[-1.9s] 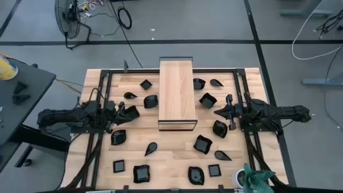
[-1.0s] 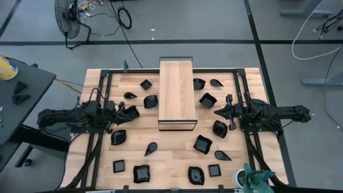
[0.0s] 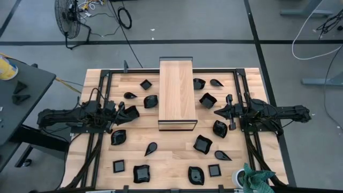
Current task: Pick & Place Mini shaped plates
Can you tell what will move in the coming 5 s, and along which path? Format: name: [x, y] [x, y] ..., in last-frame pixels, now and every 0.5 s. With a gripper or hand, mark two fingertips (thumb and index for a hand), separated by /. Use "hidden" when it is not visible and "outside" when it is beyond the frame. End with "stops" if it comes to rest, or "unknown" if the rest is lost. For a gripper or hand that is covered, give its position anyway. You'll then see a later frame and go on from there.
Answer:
robot's right gripper: [214, 112]/[214, 112] [214, 112]/[214, 112] [214, 112]/[214, 112] [214, 112]/[214, 112] [214, 112]/[214, 112] [214, 112]/[214, 112] [214, 112]/[214, 112] [214, 112]/[214, 112] [214, 112]/[214, 112] [215, 111]/[215, 111] [227, 104]/[226, 103]

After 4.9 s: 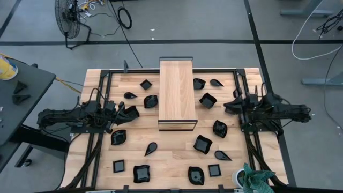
robot's left gripper: [132, 120]/[132, 120] [132, 120]/[132, 120] [132, 120]/[132, 120] [132, 120]/[132, 120] [132, 120]/[132, 120] [132, 120]/[132, 120] [132, 120]/[132, 120] [132, 120]/[132, 120] [132, 120]/[132, 120] [132, 120]/[132, 120] [125, 116]/[125, 116]
robot's right gripper: [225, 105]/[225, 104] [232, 103]/[232, 102] [243, 101]/[243, 101] [252, 101]/[252, 101] [267, 101]/[267, 101] [280, 100]/[280, 100] [287, 99]/[287, 98] stops

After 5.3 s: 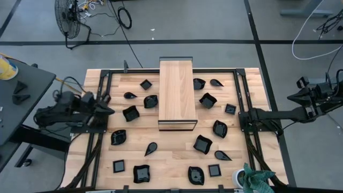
robot's left gripper: [113, 111]/[113, 111] [92, 103]/[92, 103] [81, 100]/[81, 100] [81, 98]/[81, 99] [81, 91]/[81, 94] [93, 87]/[93, 93] [109, 78]/[114, 89] [120, 75]/[125, 86] [127, 73]/[131, 82] [133, 65]/[137, 73] [140, 66]/[145, 73]

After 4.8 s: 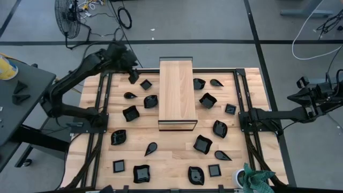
operator's hand: outside outside outside [124, 192]/[109, 181] [130, 190]/[114, 176] [134, 188]/[117, 174] [136, 188]/[119, 173] [138, 188]/[121, 173] stops
robot's left gripper: [138, 64]/[143, 72] [140, 67]/[145, 74] [139, 69]/[144, 75] [139, 74]/[144, 79] [139, 79]/[144, 84] [140, 79]/[144, 83] [141, 81]/[145, 85] stops

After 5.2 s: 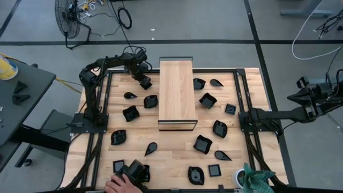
small black square plate: [146, 85] [146, 85] [146, 85] [146, 85] [145, 84] [145, 84] [144, 84] [143, 80] [148, 79] [156, 82] [165, 89]
operator's hand: [139, 189]/[124, 175] [140, 190]/[125, 175] [140, 190]/[126, 176] [141, 190]/[126, 176] [140, 190]/[126, 176] [139, 190]/[124, 176] [136, 191]/[122, 179] [122, 192]/[108, 186] outside outside outside
robot's left gripper: [142, 81]/[146, 84] [142, 82]/[145, 84] [142, 83]/[145, 85] [142, 83]/[145, 85] [143, 85]/[144, 85] [143, 85]/[143, 85] [141, 83]/[142, 83] [140, 80]/[140, 80] [143, 76]/[143, 76] [156, 84]/[156, 84] [169, 87]/[169, 87]

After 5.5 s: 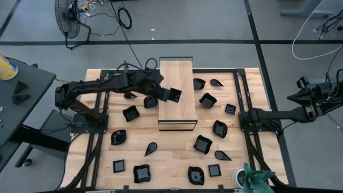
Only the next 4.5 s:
small black square plate: [174, 95] [176, 100] [177, 105] [178, 107] stops
robot's left gripper: [171, 97]/[171, 97] [170, 99]/[171, 99] [174, 107]/[174, 107] [175, 109]/[175, 109] [173, 108]/[173, 108] [172, 109]/[175, 109] [170, 107]/[173, 107] [156, 101]/[161, 101] [146, 97]/[151, 99] [146, 95]/[150, 97]

